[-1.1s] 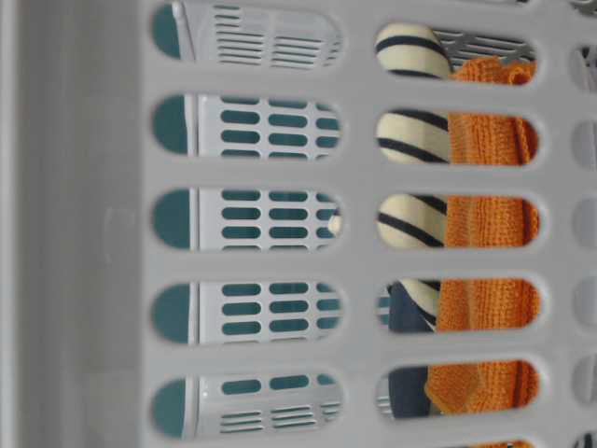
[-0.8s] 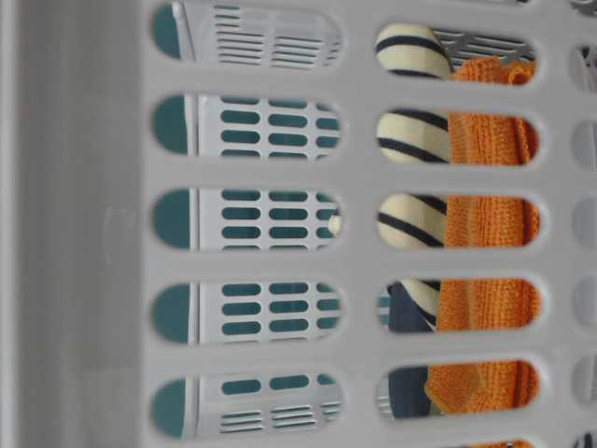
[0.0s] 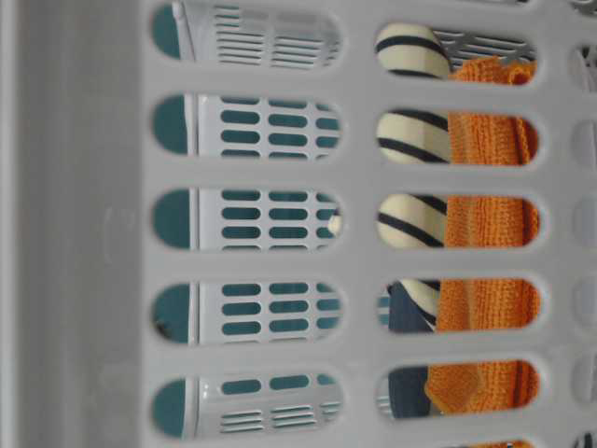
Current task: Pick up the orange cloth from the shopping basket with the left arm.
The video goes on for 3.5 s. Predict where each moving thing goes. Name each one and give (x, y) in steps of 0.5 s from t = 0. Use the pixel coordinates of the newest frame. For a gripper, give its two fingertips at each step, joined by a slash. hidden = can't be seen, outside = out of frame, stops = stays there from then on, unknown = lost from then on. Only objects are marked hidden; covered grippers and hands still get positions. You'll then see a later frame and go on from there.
orange cloth: (489, 254) (489, 254) (500, 256) (393, 240) (229, 219) hidden hidden hidden
robot gripper: (140, 271)/(165, 325) (361, 232)/(363, 268) (540, 258)/(554, 277) (431, 253)/(435, 263) (269, 243)/(271, 254) outside outside outside

